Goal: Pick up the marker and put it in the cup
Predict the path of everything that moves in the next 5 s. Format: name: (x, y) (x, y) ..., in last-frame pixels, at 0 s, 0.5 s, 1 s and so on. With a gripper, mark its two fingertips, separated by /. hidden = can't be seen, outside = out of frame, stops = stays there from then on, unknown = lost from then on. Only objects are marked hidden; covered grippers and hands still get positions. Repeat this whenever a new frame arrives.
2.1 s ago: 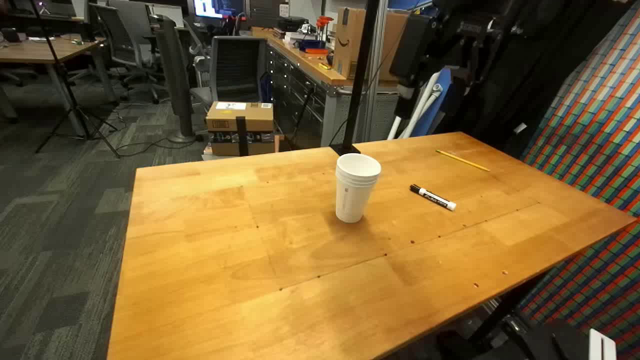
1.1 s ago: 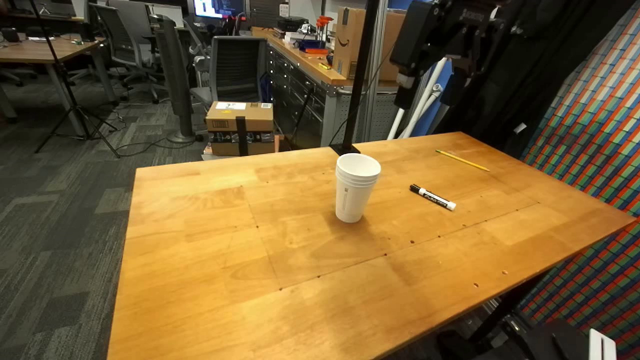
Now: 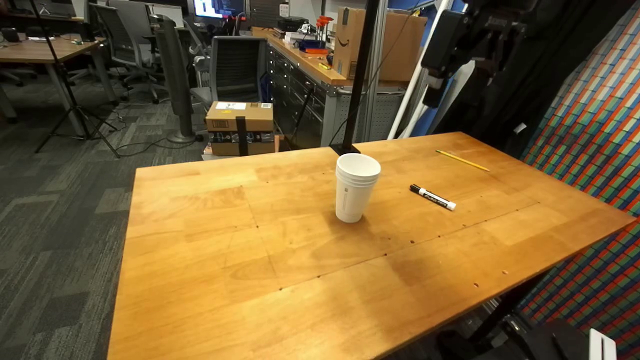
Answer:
gripper: (470, 101)/(433, 106) (500, 97)/(478, 102) (493, 100)/(483, 108) (488, 104)/(477, 113) (485, 104)/(468, 111) (484, 102)/(464, 109) (484, 109)/(464, 116) (477, 125)/(456, 131) (457, 142)/(441, 149) (454, 155)/(442, 162) (449, 167)/(441, 175)

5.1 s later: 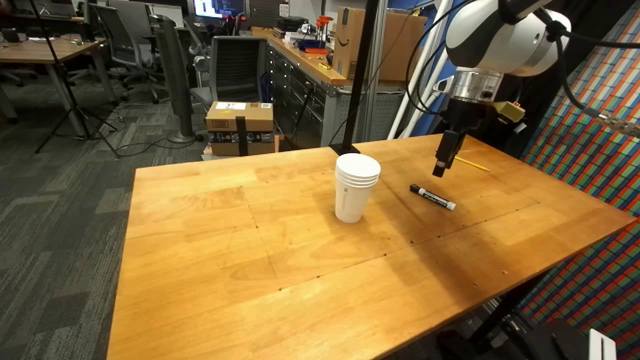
black and white marker: (432, 197) (432, 197) (432, 197) (432, 197) (432, 197) (433, 195) (433, 192) (434, 188) (427, 154) (422, 116) (400, 91)
gripper: (447, 168)/(439, 176) (440, 177)/(436, 187) (433, 179)/(428, 191) (425, 180)/(419, 195) (429, 188)/(423, 202) (427, 190)/(424, 197) (426, 191)/(425, 193) (423, 187)/(423, 189) (417, 153)/(416, 155) (411, 113)/(410, 115) (392, 88)/(389, 90)

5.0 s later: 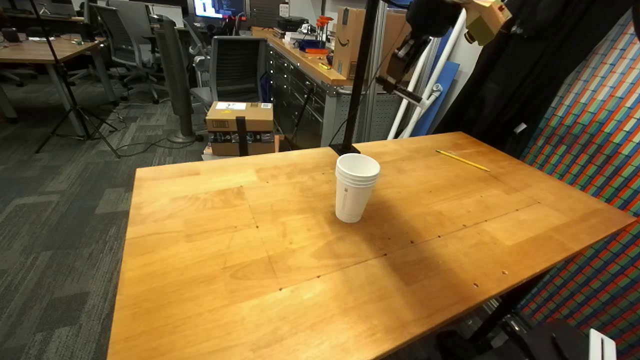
black and white marker: (400, 91) (386, 85) (372, 78) (377, 83) (390, 87) (390, 87) (391, 88) (383, 97) (370, 136) (365, 155) (361, 174)
gripper: (392, 88)/(389, 90) (363, 70)/(360, 71) (363, 70)/(360, 70) (368, 73)/(364, 73) (383, 75)/(379, 74) (397, 79)/(394, 78) (386, 73)/(382, 73) (379, 76)/(375, 76) (379, 91)/(369, 92) (383, 106)/(354, 109) (384, 115)/(353, 119)

